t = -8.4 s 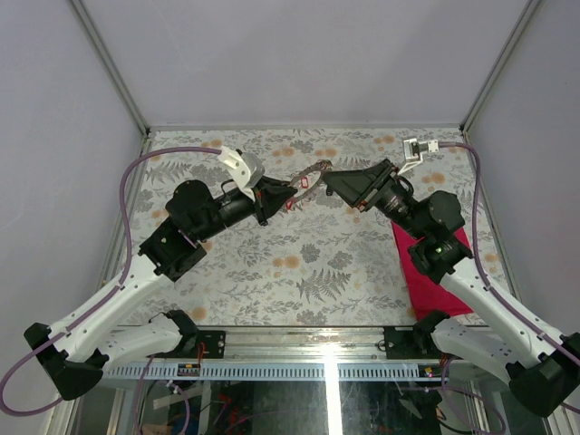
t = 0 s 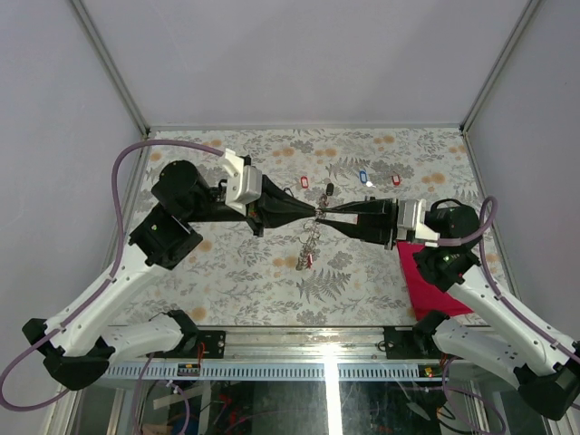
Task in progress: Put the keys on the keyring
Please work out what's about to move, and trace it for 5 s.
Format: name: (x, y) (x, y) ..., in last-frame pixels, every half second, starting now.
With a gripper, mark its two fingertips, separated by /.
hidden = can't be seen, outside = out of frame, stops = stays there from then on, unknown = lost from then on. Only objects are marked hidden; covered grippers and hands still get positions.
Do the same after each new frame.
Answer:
large metal keyring: (313, 232) (311, 236) (310, 240) (309, 244) (307, 245) (304, 239) (306, 233) (316, 231) (335, 226) (342, 228) (344, 231)
key with red tag: (310, 260) (311, 263) (311, 266) (312, 268) (307, 268) (296, 263) (297, 259) (313, 255) (322, 242) (326, 238) (330, 247)
robot's left gripper: (316, 208)/(316, 208) (308, 205)/(308, 205) (307, 224)/(307, 224) (306, 226)/(306, 226) (307, 226)/(307, 226) (288, 199)/(293, 216) (289, 188)/(291, 205) (290, 189)/(292, 208) (302, 170)/(312, 178) (286, 181)/(299, 183) (285, 189)/(293, 190)
robot's right gripper: (317, 218)/(318, 210) (318, 224)/(321, 208) (312, 224)/(315, 212) (309, 230)/(310, 220) (307, 227)/(307, 227) (304, 223)/(304, 223) (309, 210)/(309, 210) (314, 211)/(314, 211) (344, 209)/(344, 209) (350, 213)/(350, 213) (349, 215)/(349, 215)

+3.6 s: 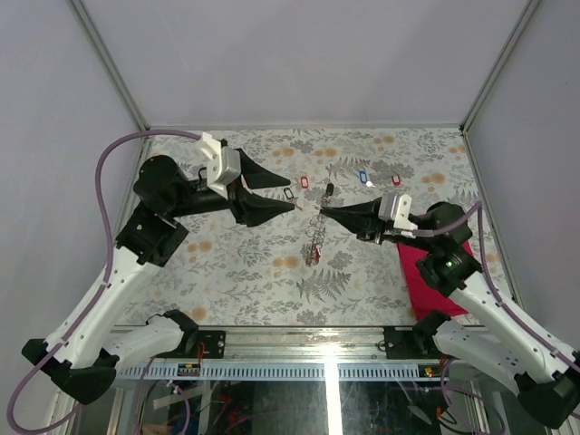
large metal keyring: (319, 230) (337, 227) (342, 229) (344, 231) (343, 234) (341, 236) (339, 237) (337, 234) (328, 234) (318, 234) (311, 231)
key with red tag: (317, 255) (323, 240) (327, 241) (332, 249) (331, 252) (325, 252) (322, 250) (323, 250) (319, 255) (315, 259) (311, 257)
robot's left gripper: (292, 182)/(295, 201) (299, 174)/(311, 180) (283, 184)/(296, 185) (285, 190)/(293, 190) (285, 194)/(291, 195) (287, 195)/(290, 195) (289, 195)/(289, 195) (288, 184)/(288, 184) (296, 176)/(296, 176) (288, 191)/(288, 191) (293, 199)/(293, 199)
robot's right gripper: (322, 208)/(322, 208) (348, 210)/(348, 210) (350, 214)/(350, 214) (349, 215)/(349, 215) (348, 218)/(348, 218) (346, 220)/(346, 220) (345, 220)/(345, 220) (343, 218)/(343, 218) (331, 217)/(331, 217) (321, 214)/(321, 214) (310, 215)/(310, 215)

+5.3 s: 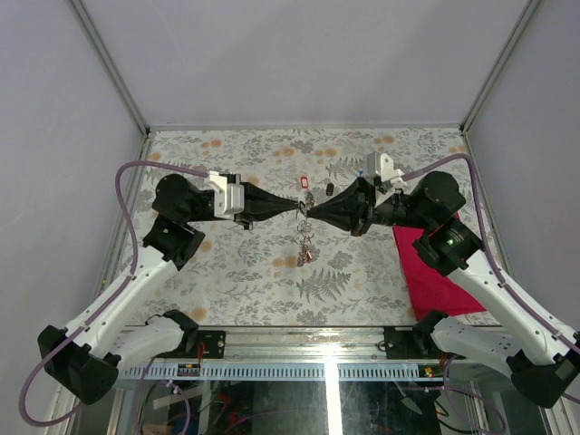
large metal keyring: (306, 228) (311, 228) (316, 231) (314, 240) stops
key with red tag: (308, 256) (305, 251) (301, 251) (308, 269) (315, 275) (312, 275) (312, 276) (314, 276) stops
key with black tag: (302, 208) (310, 207) (316, 206) (317, 216) (316, 216) (317, 220) stops
robot's left gripper: (299, 203)/(299, 203) (310, 197)/(310, 197) (313, 201)/(313, 201) (313, 213)/(313, 213) (312, 219)/(312, 220) stops
robot's right gripper: (308, 211)/(308, 211) (312, 207)/(312, 207) (325, 215)/(325, 215) (321, 221)/(321, 221) (320, 223)/(320, 223) (319, 224)/(319, 224) (318, 224)/(318, 224) (318, 224)/(318, 224) (319, 223)/(319, 223) stops

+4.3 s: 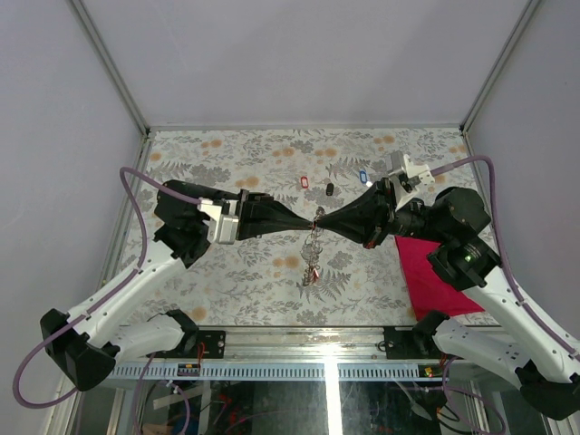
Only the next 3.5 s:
large metal keyring: (314, 245) (315, 244) (316, 244) (315, 245) (314, 252) (314, 265) (314, 269) (314, 249)
key with red tag: (314, 274) (316, 273) (317, 273) (317, 274) (317, 282) (315, 296) (316, 299) (320, 279)
robot's right gripper: (318, 219)/(318, 219) (322, 218)/(322, 218) (319, 222)/(319, 222) (319, 222)/(319, 222) (318, 225)/(318, 225) (318, 245)/(318, 245) (319, 244)/(319, 244) (318, 230)/(318, 230)

